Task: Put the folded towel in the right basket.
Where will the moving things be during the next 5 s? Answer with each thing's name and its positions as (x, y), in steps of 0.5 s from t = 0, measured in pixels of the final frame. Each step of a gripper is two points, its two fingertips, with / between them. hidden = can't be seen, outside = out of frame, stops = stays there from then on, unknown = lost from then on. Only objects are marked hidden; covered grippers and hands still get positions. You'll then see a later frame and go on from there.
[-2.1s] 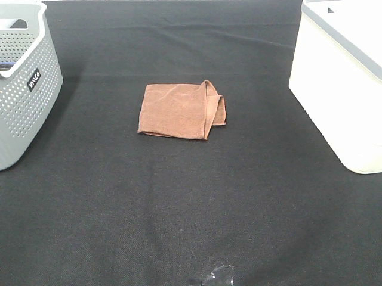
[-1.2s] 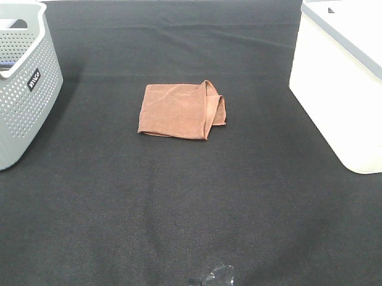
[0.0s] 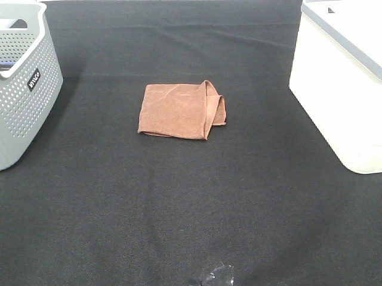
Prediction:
black robot gripper: outside outside outside outside outside outside outside (207, 35)/(251, 58) (206, 49)/(248, 70) (204, 71)/(243, 89) (203, 94)/(239, 107)

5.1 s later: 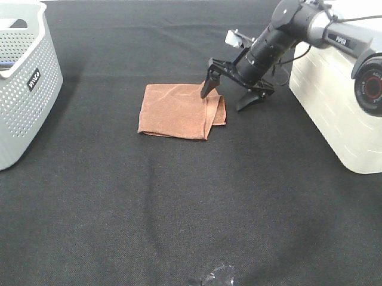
folded brown towel: (180, 111) (174, 112) (167, 114) (162, 112) (174, 75) (198, 7) hidden (376, 29) (375, 44) hidden hidden
black robot gripper: (202, 97)/(238, 110) (179, 100)/(214, 111) (155, 104)/(191, 112) (158, 107)/(171, 109) outside outside outside outside (372, 27)/(381, 30) outside outside

